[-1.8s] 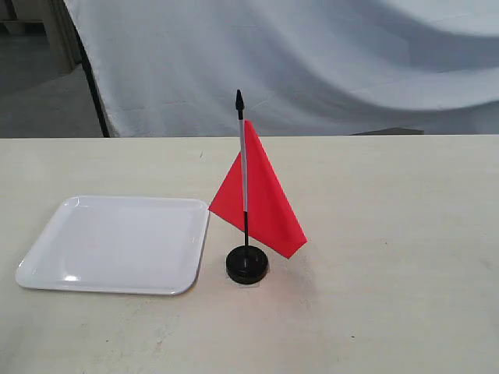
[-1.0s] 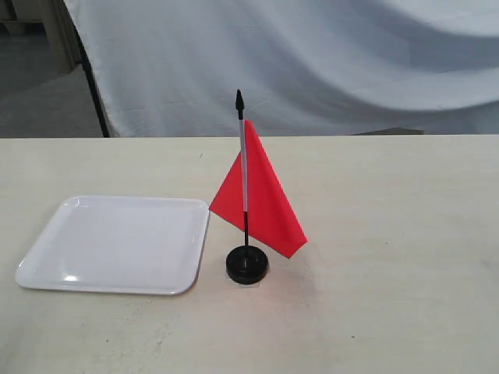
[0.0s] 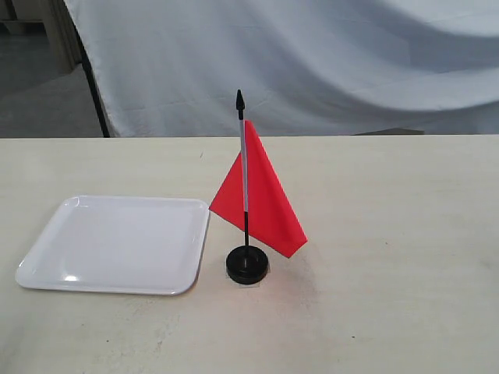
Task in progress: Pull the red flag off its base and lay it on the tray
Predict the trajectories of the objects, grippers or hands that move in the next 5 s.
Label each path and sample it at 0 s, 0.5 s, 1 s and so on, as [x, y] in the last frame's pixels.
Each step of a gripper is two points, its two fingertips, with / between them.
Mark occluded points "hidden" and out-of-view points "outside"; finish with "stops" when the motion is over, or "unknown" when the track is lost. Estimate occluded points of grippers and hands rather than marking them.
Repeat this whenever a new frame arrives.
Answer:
red flag on a pole: [256, 195] [256, 195] [256, 195] [254, 194] [255, 195] [257, 195] [251, 183] [225, 135] [170, 184] [147, 214] [133, 233]
robot's right gripper: outside [447, 196]/[447, 196] [285, 265]/[285, 265] [240, 294]/[290, 249] [262, 213]/[324, 165] [231, 193]/[289, 160] [235, 181]/[239, 179] [212, 112]/[216, 109] [149, 200]/[151, 196] [126, 220]/[127, 216] [94, 267]/[101, 210]

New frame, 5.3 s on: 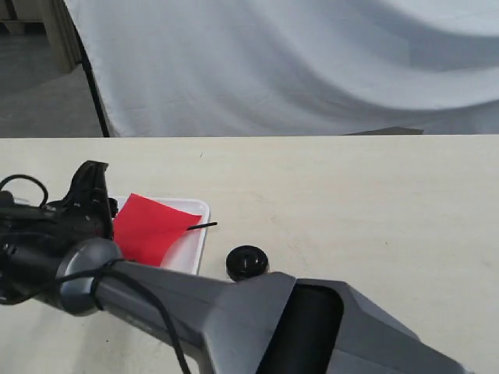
robot's right gripper: [106, 233]/[110, 210] [171, 170]/[171, 170] [288, 183]/[288, 183] outside outside outside outside outside outside outside outside

